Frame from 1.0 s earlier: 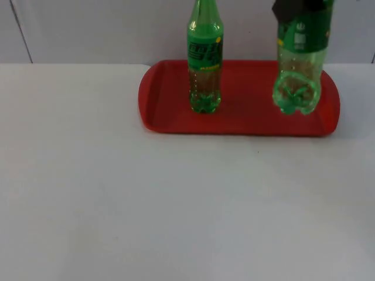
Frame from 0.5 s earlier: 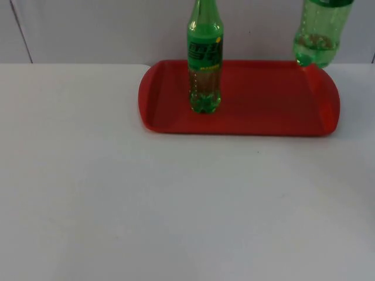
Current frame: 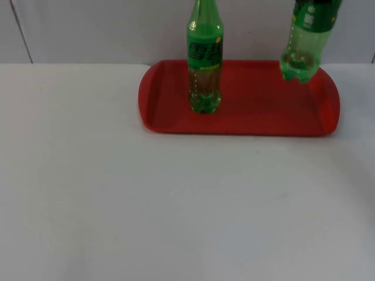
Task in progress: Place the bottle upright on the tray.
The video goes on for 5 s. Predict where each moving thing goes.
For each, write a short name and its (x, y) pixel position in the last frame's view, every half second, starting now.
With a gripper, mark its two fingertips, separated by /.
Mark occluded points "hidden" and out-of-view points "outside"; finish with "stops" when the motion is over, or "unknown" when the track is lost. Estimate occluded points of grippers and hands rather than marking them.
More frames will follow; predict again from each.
green plastic soda bottle: (312, 23) (290, 47) (277, 48) (274, 47) stops
robot's right gripper: outside (276, 27)/(302, 21) (264, 33)/(288, 27) (263, 33)/(287, 26) (259, 36)/(290, 27) (255, 38)/(294, 27) (254, 41)/(294, 29) (259, 68)/(298, 57) (274, 87)/(315, 77) (306, 72)/(352, 61) (359, 69)/outside

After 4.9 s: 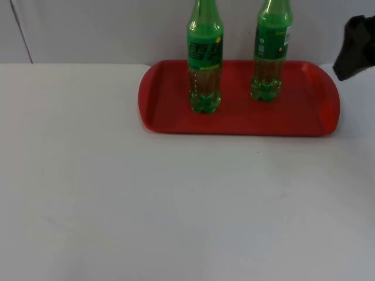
robot's right gripper: (349, 71)/outside outside outside outside stops

